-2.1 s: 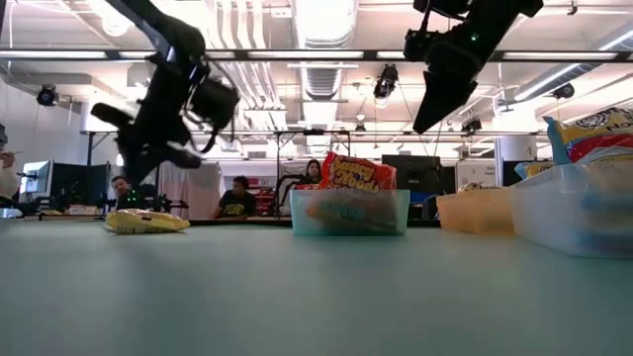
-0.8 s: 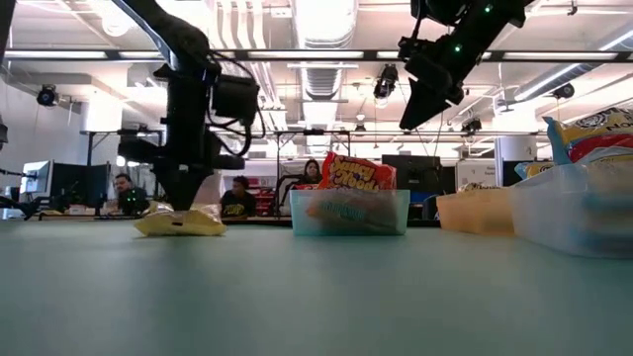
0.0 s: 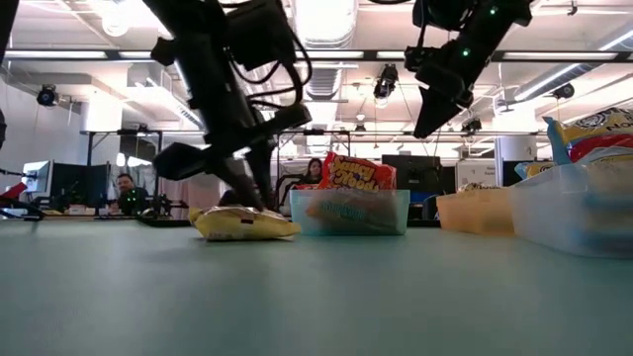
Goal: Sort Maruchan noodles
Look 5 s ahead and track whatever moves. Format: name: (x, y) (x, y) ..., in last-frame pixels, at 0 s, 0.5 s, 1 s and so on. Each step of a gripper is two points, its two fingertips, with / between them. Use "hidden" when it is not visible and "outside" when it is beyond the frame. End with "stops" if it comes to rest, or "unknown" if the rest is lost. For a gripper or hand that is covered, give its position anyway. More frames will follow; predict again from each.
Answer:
yellow Maruchan ramen packet: (245, 223) (245, 223) (247, 223) (320, 225) (377, 225) (377, 225) (376, 224) (375, 224) (367, 220) (360, 212) (375, 192)
left gripper: (262, 211)/(271, 210) (229, 184)/(236, 183) (220, 212)/(228, 212) (284, 211)/(295, 210) (341, 210)/(351, 208) (347, 209)/(356, 206) (330, 233)/(338, 229) (319, 247)/(327, 243) (319, 248)/(327, 244) (314, 227)/(324, 222) (297, 211)/(309, 207)
right gripper: (414, 135)/(421, 138) (417, 138)/(425, 141) (415, 137)/(424, 140) (421, 148)/(432, 159) (418, 173)/(435, 186) (418, 179)/(434, 198) (402, 191)/(425, 206) (378, 204)/(412, 213) (361, 207)/(393, 212) (361, 200)/(385, 205) (381, 180)/(402, 184)

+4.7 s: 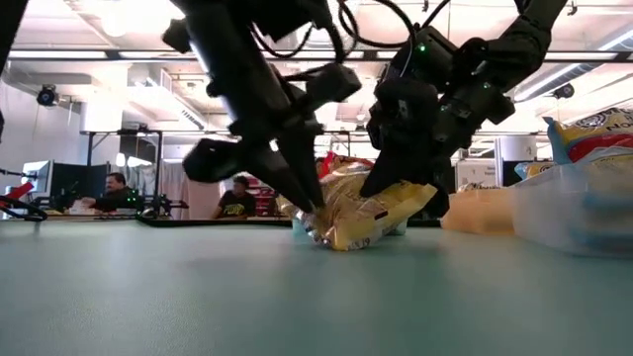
yellow Maruchan ramen packet: (358, 210) (386, 181) (416, 155) (458, 137) (496, 149) (512, 175) (500, 191) (497, 194) (497, 191) (497, 188) (500, 193)
left gripper: (310, 213)/(322, 208) (289, 210)/(299, 206) (272, 208)/(281, 205) stops
right gripper: (362, 196)/(385, 201) (393, 169)/(413, 173) (427, 146)/(442, 147) (468, 133)/(478, 131) (510, 148)/(517, 145) (530, 174)/(537, 173) (516, 190)/(526, 190) (511, 192)/(521, 192) (511, 191)/(521, 191) (510, 190)/(520, 190) (515, 188)/(525, 188)

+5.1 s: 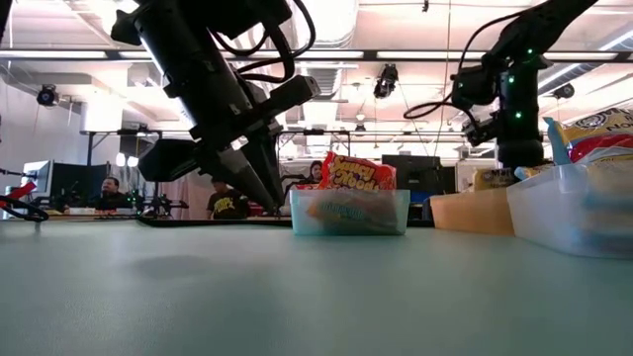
yellow Maruchan ramen packet: hidden hidden hidden hidden hidden hidden hidden (34, 232) (165, 224) (265, 223) (269, 223)
left gripper: (273, 210)/(282, 206) (278, 208)/(287, 203) outside outside outside outside outside outside (179, 208)/(191, 207) (290, 197)/(300, 194) (290, 193)/(301, 188)
right gripper: (515, 188)/(526, 188) (483, 153)/(487, 151) (451, 119)/(454, 129) (432, 95)/(435, 115) (424, 81)/(428, 104) (420, 70)/(425, 96) (422, 69)/(424, 95) stops

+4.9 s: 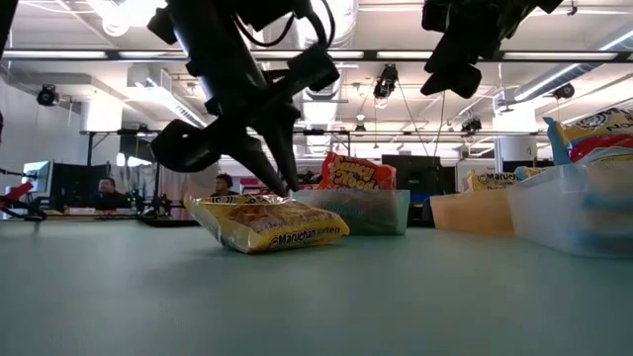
yellow Maruchan ramen packet: (265, 223) (285, 223) (304, 222) (323, 222) (344, 222) (365, 222) (377, 222) stops
left gripper: (286, 196)/(297, 191) (307, 184)/(319, 179) (329, 171)/(340, 166) (350, 159)/(362, 154) (350, 184)/(361, 182) (349, 209)/(360, 211) (361, 210)/(374, 210) (364, 189)/(378, 188) (350, 185)/(363, 184) (352, 191)/(363, 189) (365, 203)/(375, 199)
right gripper: (425, 70)/(421, 93) (426, 71)/(421, 93) (427, 71)/(421, 92) (427, 71)/(420, 92) (427, 74)/(422, 95) (427, 77)/(424, 97) (431, 92)/(429, 109) (441, 120)/(442, 133) (441, 142)/(447, 146) (422, 146)/(431, 156) (394, 151)/(406, 167)

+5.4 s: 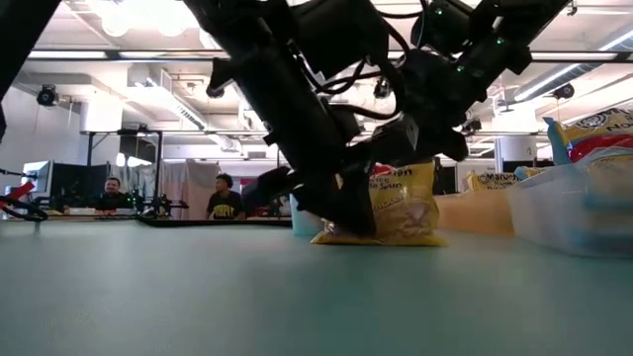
yellow Maruchan ramen packet: (382, 203) (378, 203) (378, 203) (376, 203) (372, 204) (368, 205) (372, 201) (399, 180) (437, 160) (463, 161) (493, 157)
left gripper: (363, 236)/(374, 233) (359, 239)/(372, 236) (358, 240)/(371, 237) (353, 239)/(368, 236) (344, 235)/(360, 234) (335, 231)/(353, 232) (327, 205)/(338, 203) (305, 204)/(316, 202) (298, 207)/(310, 205) stops
right gripper: (391, 163)/(407, 176) (391, 165)/(409, 177) (388, 171)/(416, 187) (384, 179)/(416, 194) (378, 188)/(406, 198) (373, 197)/(396, 202) (377, 191)/(396, 195) (402, 166)/(417, 168) (439, 147)/(451, 147) (465, 154)/(474, 152) (495, 151)/(503, 149)

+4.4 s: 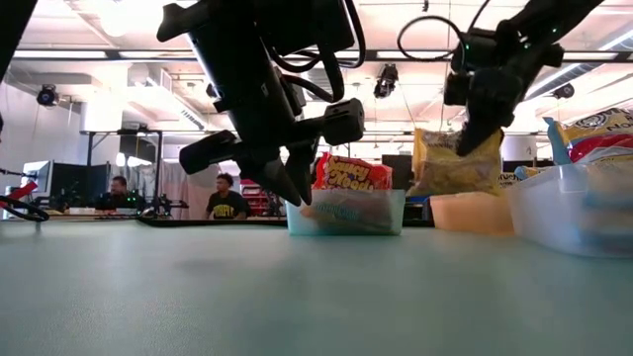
yellow Maruchan ramen packet: (457, 162) (487, 158) (507, 159) (510, 168) (511, 176) (513, 185) stops
left gripper: (298, 207)/(310, 205) (296, 209)/(308, 207) (294, 210)/(306, 209) (286, 210)/(298, 209) (268, 209)/(278, 206) (249, 208)/(258, 203) (227, 183)/(235, 177) (204, 141)/(210, 135) (181, 100)/(184, 93) (166, 81)/(168, 73) (156, 76)/(158, 69)
right gripper: (459, 154)/(469, 152) (489, 152)/(497, 149) (512, 154)/(519, 151) (510, 152)/(518, 150) (491, 134)/(498, 136) (471, 117)/(479, 121) (462, 111)/(470, 118) (461, 114)/(467, 123) (459, 117)/(464, 127) (462, 127)/(468, 138) (467, 143)/(477, 154)

